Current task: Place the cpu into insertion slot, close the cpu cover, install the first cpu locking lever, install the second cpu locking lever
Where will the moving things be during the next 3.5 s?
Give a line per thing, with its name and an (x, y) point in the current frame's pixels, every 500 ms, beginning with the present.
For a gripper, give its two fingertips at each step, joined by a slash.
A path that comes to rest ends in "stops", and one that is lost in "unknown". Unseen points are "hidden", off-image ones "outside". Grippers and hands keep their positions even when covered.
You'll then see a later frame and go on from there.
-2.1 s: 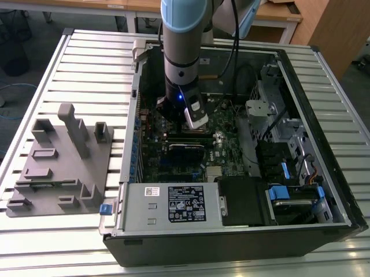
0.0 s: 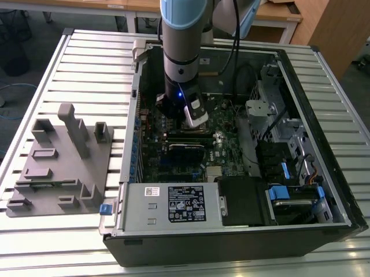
robot gripper: (177, 130)/(180, 130) (177, 126)/(180, 126) (177, 123)/(180, 123) (179, 122)/(182, 122) (182, 121)/(185, 121) (187, 120)/(190, 120) (190, 118)/(193, 118) (191, 116)/(194, 116)

